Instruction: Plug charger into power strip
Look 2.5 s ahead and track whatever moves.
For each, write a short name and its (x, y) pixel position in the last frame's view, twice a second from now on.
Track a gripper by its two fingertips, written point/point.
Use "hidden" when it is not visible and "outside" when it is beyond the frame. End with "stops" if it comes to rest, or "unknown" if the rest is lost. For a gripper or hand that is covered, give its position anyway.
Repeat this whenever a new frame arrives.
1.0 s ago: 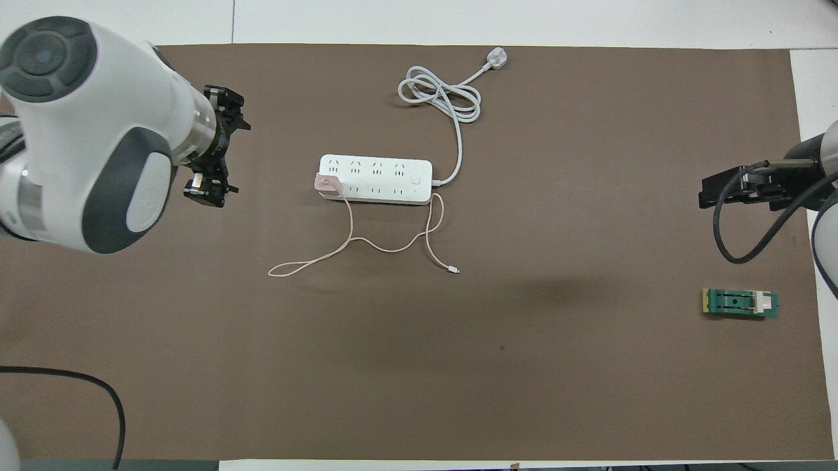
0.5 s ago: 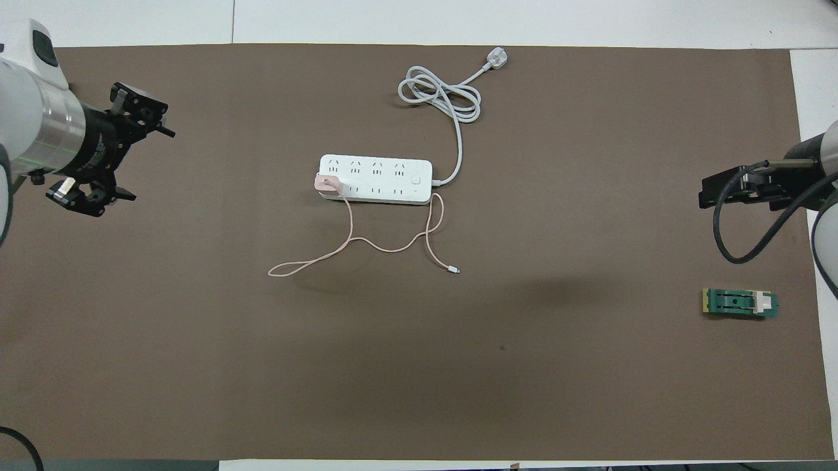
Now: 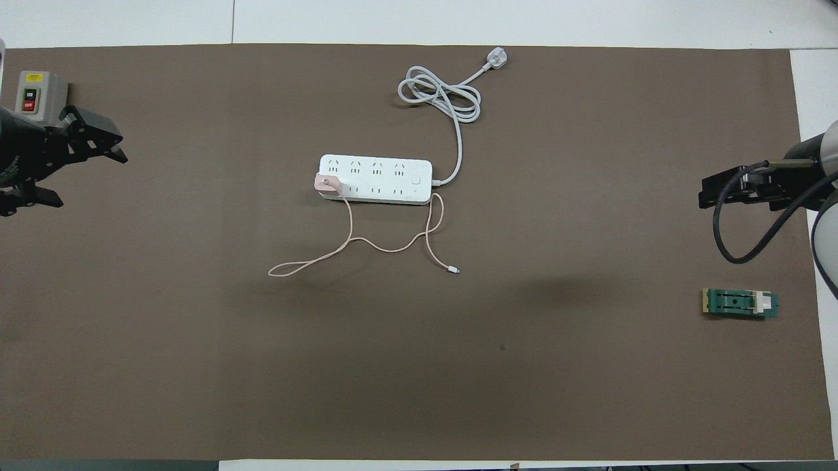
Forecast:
robot's left gripper: (119, 155)/(59, 197) (64, 181)/outside (76, 201)/(2, 212) (82, 204)/(10, 212) (94, 204)/(24, 211) (94, 208)/(24, 215)

